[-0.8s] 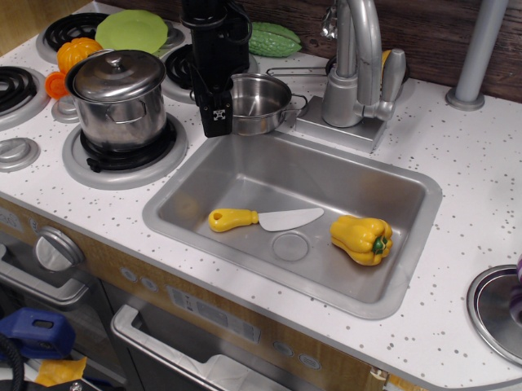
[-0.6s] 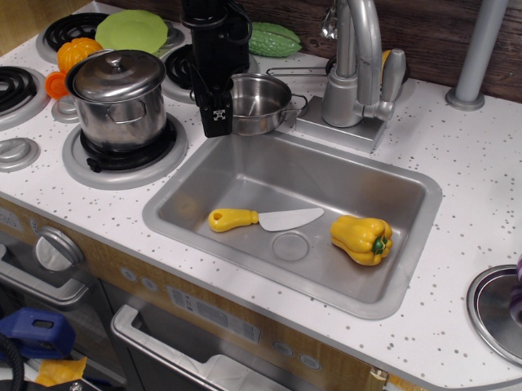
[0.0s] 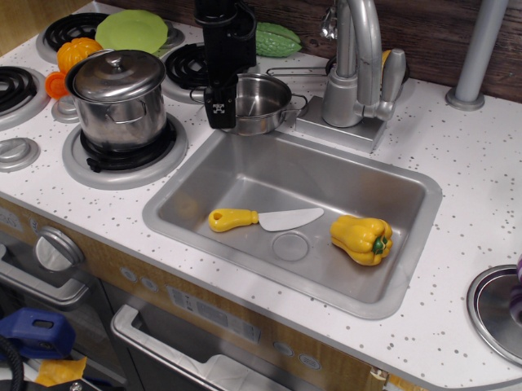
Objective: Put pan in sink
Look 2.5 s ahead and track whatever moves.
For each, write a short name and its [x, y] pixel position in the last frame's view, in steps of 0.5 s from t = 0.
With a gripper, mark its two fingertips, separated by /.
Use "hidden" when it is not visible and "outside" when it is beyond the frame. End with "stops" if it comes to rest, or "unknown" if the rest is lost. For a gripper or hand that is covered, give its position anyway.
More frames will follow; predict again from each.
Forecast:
small steel pan: [250, 103] [250, 104] [251, 103] [253, 102] [251, 122] [246, 155]
black robot gripper: [223, 127]/[231, 101] [228, 136]/[234, 113] [236, 140]/[240, 122] [250, 138]/[249, 127] [264, 161]/[259, 150] [271, 199]/[262, 189]

